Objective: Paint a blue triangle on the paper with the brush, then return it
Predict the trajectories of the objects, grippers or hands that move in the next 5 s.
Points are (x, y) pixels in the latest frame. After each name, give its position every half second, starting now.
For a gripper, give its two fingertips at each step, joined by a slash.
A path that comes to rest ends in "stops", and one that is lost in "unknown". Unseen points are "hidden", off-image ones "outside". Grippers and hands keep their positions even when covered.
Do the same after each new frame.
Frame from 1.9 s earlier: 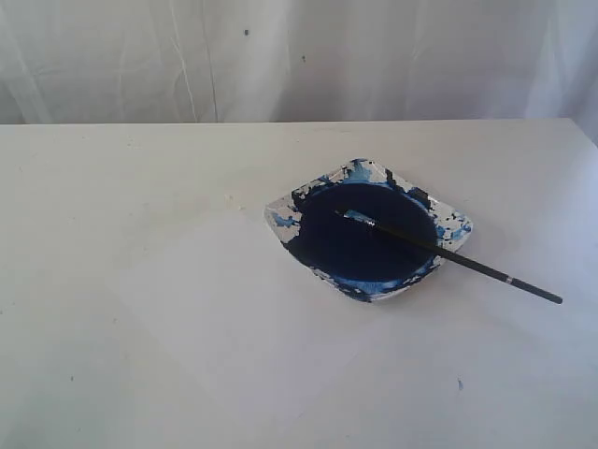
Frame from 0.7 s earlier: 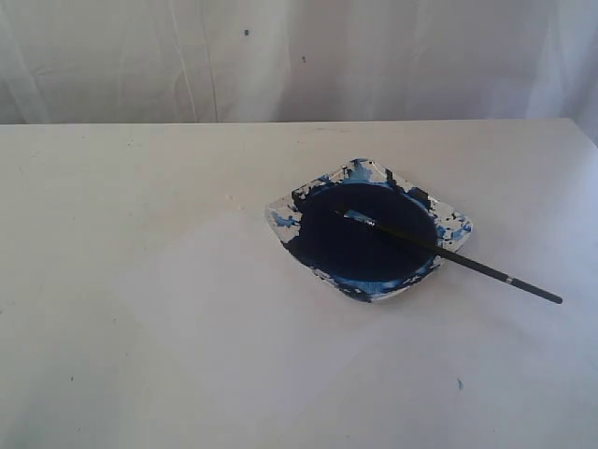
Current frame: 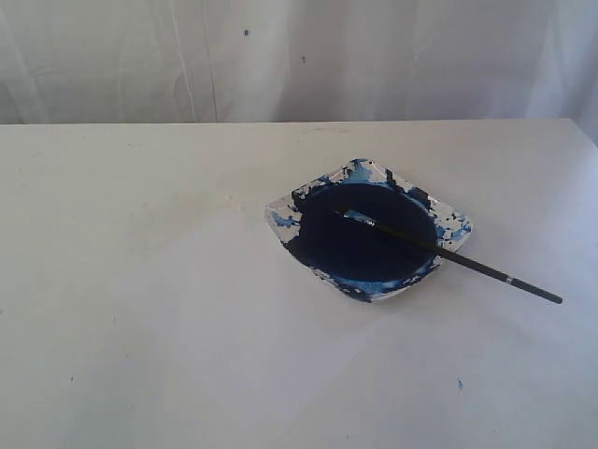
robot's left gripper: outside outside (100, 180)/(102, 179) (138, 232)/(141, 232) (146, 267)/(149, 266) (145, 281)/(148, 281) (139, 272)/(141, 272) (138, 272)/(141, 272) (140, 273)/(142, 273) (146, 290)/(148, 290) (161, 259)/(164, 259)

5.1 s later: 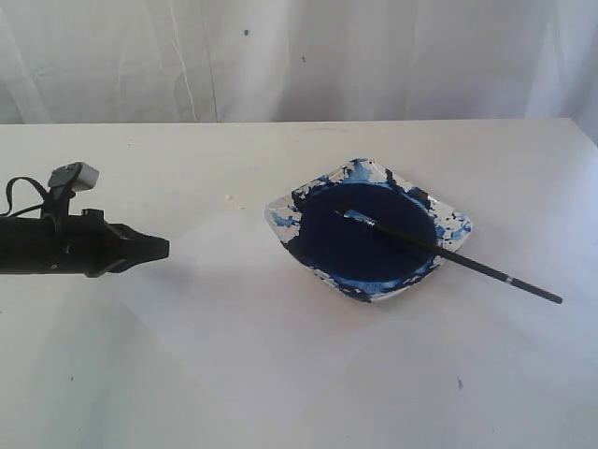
robot's left gripper: (165, 255)/(167, 255) (141, 279)/(144, 279) stops
robot's right gripper: outside outside outside outside outside outside outside outside outside outside (541, 220)/(541, 220)

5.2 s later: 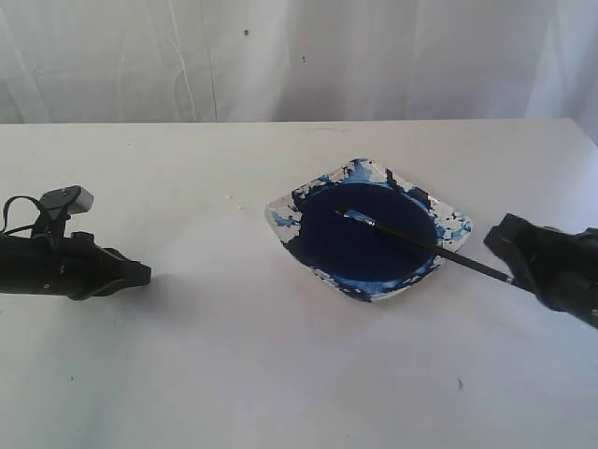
robot's right gripper: (484, 240)/(484, 240) (471, 264)/(476, 272) (460, 222)/(486, 290) (468, 210)/(493, 280) (470, 212)/(495, 283) (480, 225)/(500, 283) (482, 225)/(501, 283) (492, 241)/(503, 277) (507, 254)/(511, 268) (512, 246)/(515, 258) (521, 229)/(523, 238)

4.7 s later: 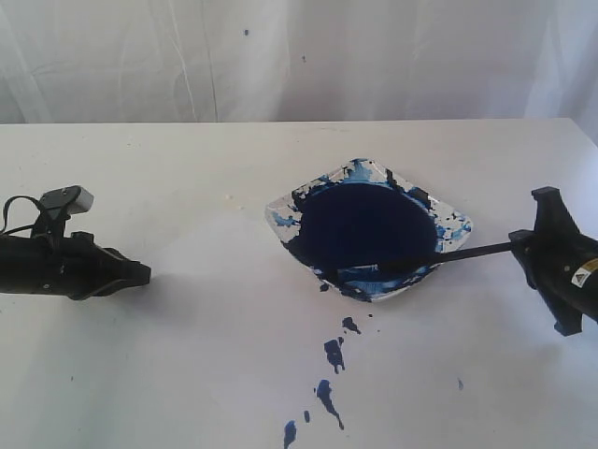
black paintbrush: (441, 258) (449, 254) (461, 233) (465, 228) (472, 224) (482, 196) (490, 152) (498, 117) (503, 114) (508, 111) (510, 109)
robot's right gripper: (514, 235)/(517, 246) (529, 228)/(530, 237) (541, 211)/(541, 220) (549, 207)/(550, 216) (552, 206)/(552, 215) (581, 173)/(581, 182) (594, 112)/(596, 120) (543, 60)/(550, 66) (541, 65)/(548, 70) (541, 58)/(549, 62) (537, 44)/(545, 48)

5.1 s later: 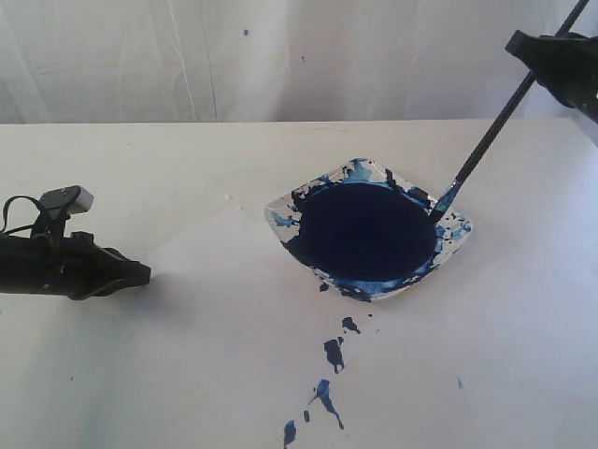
black paintbrush: (510, 109) (513, 120) (514, 115) (516, 109) (492, 94) (450, 75) (320, 80) (264, 139) (225, 167) (216, 191) (233, 179)
robot's right gripper: (536, 44)/(544, 47) (532, 58)/(541, 60) (533, 44)/(542, 46) (531, 46)/(540, 47) (537, 25)/(546, 28) outside/(503, 2) outside/(362, 5) (283, 69)/(290, 74) (234, 91)/(241, 94) (232, 119)/(238, 122) (245, 108)/(252, 110)

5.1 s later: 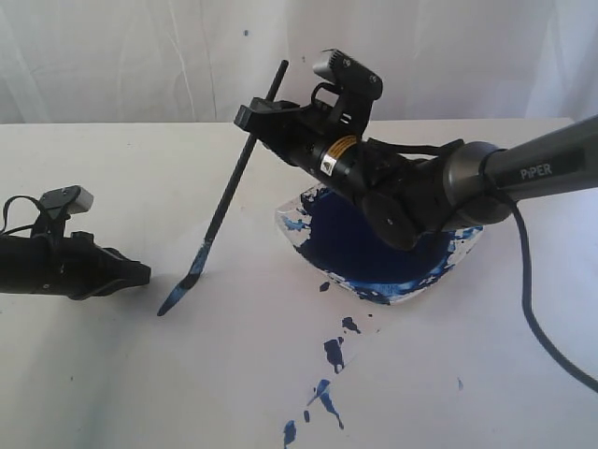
black paintbrush: (237, 175) (262, 151) (271, 128) (235, 144) (184, 185) (183, 190) (200, 194) (240, 192) (249, 166) (234, 111) (231, 119)
robot's right gripper: (250, 104)/(257, 107) (282, 84)/(290, 87) (285, 71)/(292, 73) (243, 44)/(251, 47) (177, 103)/(185, 103) (178, 111)/(186, 111) (193, 116)/(202, 116) (222, 115)/(231, 114) (218, 88)/(227, 86) (218, 22)/(229, 20) (225, 59)/(234, 58)

